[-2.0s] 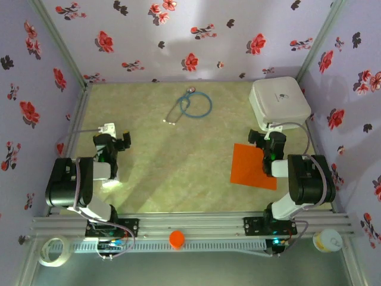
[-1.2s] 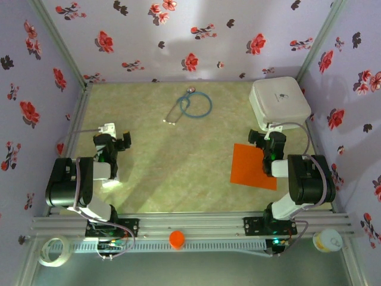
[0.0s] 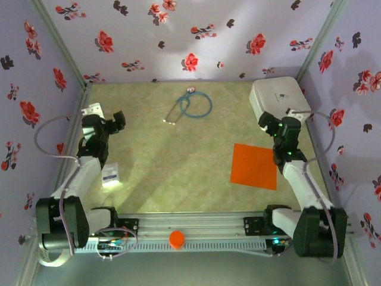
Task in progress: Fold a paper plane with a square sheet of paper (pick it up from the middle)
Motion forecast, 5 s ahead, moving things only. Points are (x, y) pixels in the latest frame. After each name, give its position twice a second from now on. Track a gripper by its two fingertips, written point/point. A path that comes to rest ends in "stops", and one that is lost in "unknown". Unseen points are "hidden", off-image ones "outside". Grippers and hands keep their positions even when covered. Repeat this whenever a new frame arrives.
orange square paper sheet: (254, 166) (254, 166) (250, 165) (234, 161) (226, 160) (223, 160) (212, 159) (201, 159) (190, 159) stops
robot's left gripper: (96, 119)/(117, 113) (129, 131)/(145, 124) (147, 141)/(163, 137) (141, 140)/(158, 135) (147, 139)/(163, 135) (151, 138)/(166, 136) (150, 142)/(165, 140) (159, 144)/(173, 142) (181, 154)/(197, 157) stops
robot's right gripper: (268, 115)/(287, 125) (254, 144)/(268, 158) (248, 154)/(261, 168) (226, 148)/(238, 161) (226, 143)/(240, 156) (225, 150)/(240, 161) (202, 147)/(215, 160) (201, 142)/(214, 156) (226, 146)/(239, 160) (226, 149)/(239, 163) (226, 151)/(240, 165)

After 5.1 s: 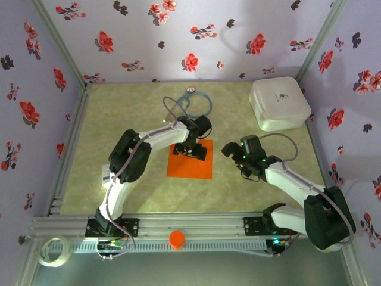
orange square paper sheet: (190, 159) (190, 159) (190, 159) (190, 158) (194, 156) (201, 150) (205, 149) (201, 156) (202, 161) (205, 164) (204, 165)
robot's left gripper: (182, 155)/(199, 159) (181, 156)/(200, 160) (182, 157)/(199, 160) (183, 157)/(198, 159) (188, 156)/(197, 157) (194, 148)/(202, 146) (200, 147)/(205, 144) (195, 157)/(200, 153) (191, 162)/(200, 158) (188, 165)/(198, 163) (186, 165)/(196, 163)
robot's right gripper: (226, 151)/(240, 165) (226, 152)/(240, 165) (226, 152)/(240, 166) (226, 152)/(240, 166) (233, 150)/(247, 165) (244, 145)/(252, 158) (234, 144)/(246, 155) (223, 146)/(236, 156) (219, 150)/(232, 160) (218, 151)/(230, 160) (211, 159)/(218, 164)

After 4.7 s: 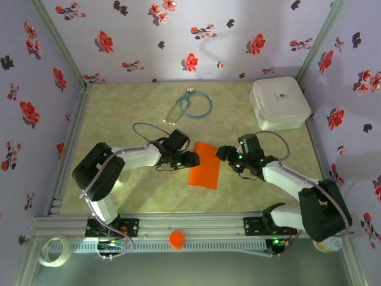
orange square paper sheet: (205, 166) (203, 165) (201, 164) (198, 163) (196, 163) stops
robot's left gripper: (188, 166)/(198, 164) (186, 165)/(195, 163) (185, 162)/(196, 160) (188, 163)/(198, 162) (184, 165)/(193, 163) (180, 164)/(189, 162) (184, 164)/(191, 162) (185, 166)/(191, 163) (188, 167)/(194, 164) (184, 166)/(193, 163) (183, 166)/(192, 164)
robot's right gripper: (218, 154)/(226, 162) (208, 161)/(214, 165) (202, 159)/(206, 162) (201, 157)/(204, 160) (207, 152)/(211, 156) (209, 155)/(213, 158) stops

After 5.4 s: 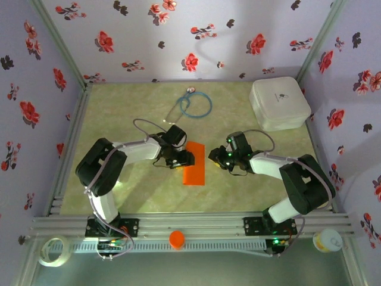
robot's left gripper: (183, 166)/(192, 164) (183, 166)/(193, 165) (182, 167)/(193, 165) (182, 167)/(193, 165) (182, 167)/(193, 165) (182, 167)/(192, 165) (182, 167)/(192, 165) (182, 167)/(192, 166) (182, 167)/(192, 166) (183, 167)/(193, 165) (179, 157)/(190, 155)
robot's right gripper: (209, 157)/(214, 161) (211, 157)/(216, 161) (212, 156)/(216, 160) (212, 156)/(216, 159) (212, 156)/(216, 160) (212, 156)/(216, 160) (206, 159)/(206, 159) (204, 160)/(204, 160) (200, 160)/(200, 160) stops

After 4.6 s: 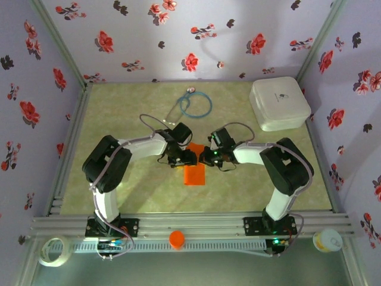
robot's left gripper: (183, 166)/(194, 165) (179, 154)/(188, 152) (188, 156)/(193, 154) (184, 160)/(195, 157) (185, 161)/(192, 160) (185, 161)/(191, 159) (185, 161)/(192, 160) (185, 161)/(192, 160) (185, 161)/(192, 160) (185, 161)/(192, 160) (180, 155)/(189, 154)
robot's right gripper: (200, 161)/(201, 162) (201, 161)/(201, 161) (201, 161)/(201, 161) (200, 161)/(201, 161) (203, 159)/(205, 159) (220, 153)/(221, 154) (219, 154)/(221, 155) (216, 154)/(217, 155) (202, 161)/(202, 161) stops

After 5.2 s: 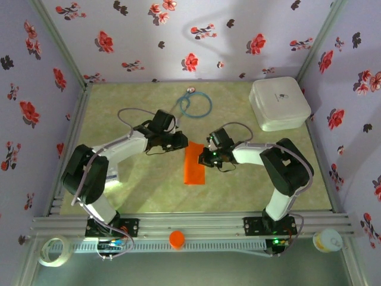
robot's left gripper: (186, 146)/(188, 145) (193, 153)/(193, 153) (189, 160)/(189, 159) (190, 155)/(190, 155) (189, 153)/(189, 153) (189, 146)/(189, 146) (187, 146)/(187, 146) (179, 138)/(179, 138) (192, 157)/(192, 157) (189, 167)/(189, 167) (186, 167)/(186, 167)

